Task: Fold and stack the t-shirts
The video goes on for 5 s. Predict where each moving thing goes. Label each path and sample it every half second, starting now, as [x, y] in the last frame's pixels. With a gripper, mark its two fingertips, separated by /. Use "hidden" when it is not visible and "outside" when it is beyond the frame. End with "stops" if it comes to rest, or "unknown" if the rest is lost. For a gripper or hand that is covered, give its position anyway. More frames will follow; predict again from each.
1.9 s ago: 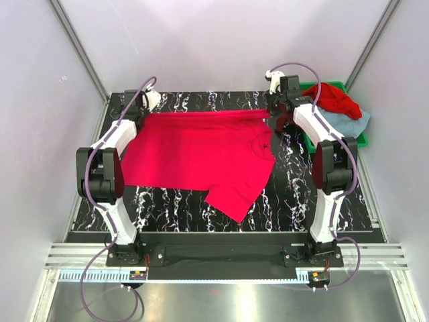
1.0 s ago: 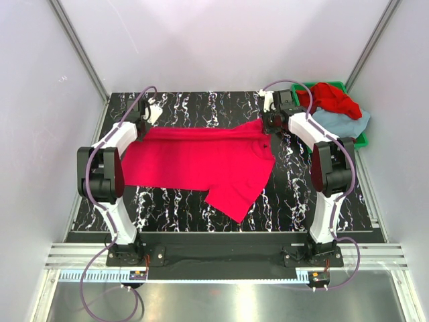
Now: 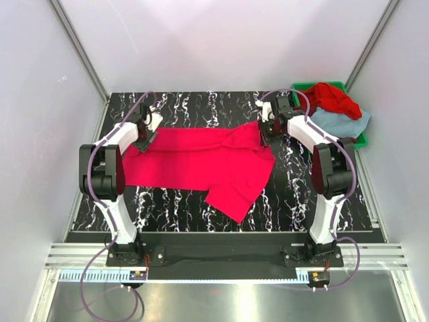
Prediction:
robot's left gripper: [132, 144]/[141, 150] [129, 122]/[145, 129] [133, 156]/[145, 156] [127, 156]/[138, 154] [129, 155]/[137, 153] [132, 154]/[133, 153] [127, 152]/[127, 152] [122, 148]/[130, 147] [151, 136]/[158, 136] [152, 145]/[159, 145] [154, 146]/[161, 146]
robot's right gripper: [261, 145]/[265, 144] [257, 118]/[262, 116] [251, 124]/[255, 122] [251, 132]/[255, 131] [250, 138]/[254, 137] [248, 140]/[252, 139] [248, 140]/[252, 139] [248, 126]/[253, 124] [248, 126]/[253, 124] [248, 129]/[253, 127] [246, 130]/[251, 128]

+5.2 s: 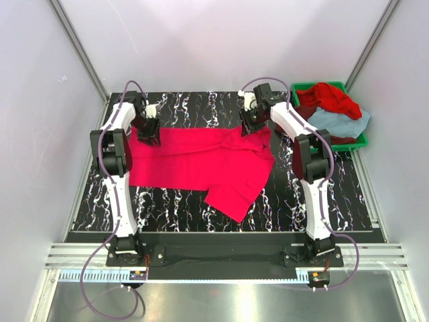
robot's right gripper: [243, 136]/[247, 134] [244, 141]/[248, 139] [246, 143]/[247, 142] [248, 142]/[248, 142] [244, 155]/[244, 155] [239, 148]/[241, 146] [235, 150]/[238, 148] [235, 149]/[236, 148] [235, 150]/[235, 150] [225, 164]/[230, 161] [223, 146]/[229, 141]

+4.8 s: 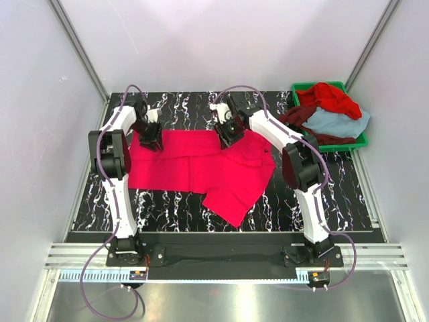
robot's right gripper: [223, 149]/[229, 144] [225, 152]/[232, 147] [228, 151]/[234, 146] [230, 150]/[234, 147] [230, 150]/[234, 147] [233, 142]/[238, 139] [232, 144]/[237, 141] [233, 150]/[238, 147] [235, 150]/[235, 150] [233, 149]/[233, 149] [228, 165]/[230, 164]

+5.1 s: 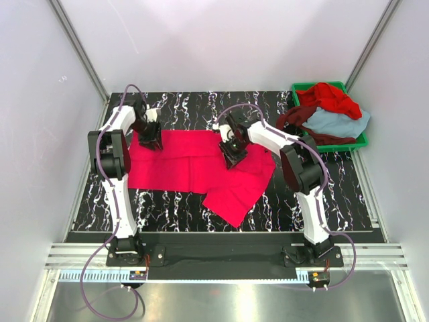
crimson t-shirt: [202, 168] [202, 168] [202, 168] [203, 166] [204, 157] stops
robot's left gripper: [156, 150]/[163, 150] [151, 150]/[163, 148] [139, 139]/[153, 139] [146, 140]/[160, 140] [144, 134]/[159, 134] [143, 130]/[160, 131] [123, 131]/[143, 131] [127, 165]/[145, 164] [120, 165]/[138, 162] stops
robot's right gripper: [229, 169]/[232, 166] [235, 147]/[240, 144] [255, 148]/[260, 148] [256, 146]/[261, 146] [257, 134]/[261, 134] [257, 132]/[262, 132] [261, 133]/[267, 128] [248, 193]/[249, 184] [238, 206]/[237, 198] [240, 212]/[239, 205] [238, 206]/[238, 206]

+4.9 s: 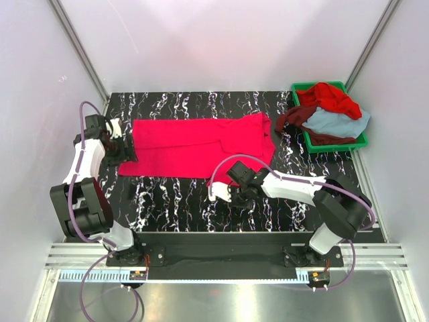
crimson t-shirt: [204, 154] [204, 153] [204, 152] [204, 152] [204, 152] [204, 151] [204, 151] [201, 149] [200, 146] [201, 142] [202, 140]
robot's left gripper: [120, 166]/[137, 162] [121, 180]/[134, 173] [122, 178]/[130, 173] [118, 171]/[124, 167] [123, 172]/[124, 171] [123, 174]/[125, 172] [124, 173]/[124, 173] [122, 166]/[122, 166] [122, 160]/[122, 160] [120, 152]/[120, 152] [128, 143]/[128, 143]
robot's right gripper: [238, 206]/[238, 206] [237, 190]/[237, 190] [237, 187]/[237, 187] [236, 186]/[236, 186] [237, 186]/[237, 186] [236, 186]/[236, 186] [238, 183]/[238, 183] [253, 159]/[253, 159] [255, 148]/[255, 148] [258, 135]/[258, 135] [255, 119]/[255, 119]

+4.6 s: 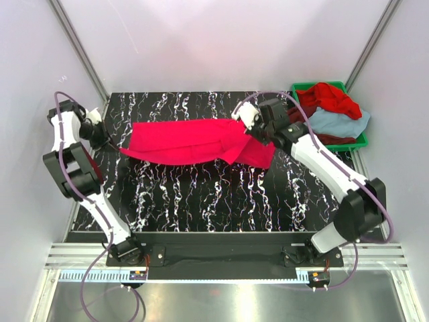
robot's left gripper: [120, 152]/[120, 152] [129, 141]/[129, 141] [132, 137]/[132, 137] [128, 133]/[128, 133] [132, 132]/[132, 132] [120, 131]/[135, 128] [150, 130]/[163, 127] [157, 138]/[170, 135] stops
robot's right gripper: [258, 132]/[258, 132] [255, 118]/[255, 118] [257, 111]/[257, 111] [257, 111]/[257, 111] [255, 114]/[255, 114] [254, 111]/[260, 104] [241, 131]/[246, 127] [229, 142]/[234, 139] [224, 136]/[229, 132] [221, 122]/[227, 117] [234, 128]/[239, 122]

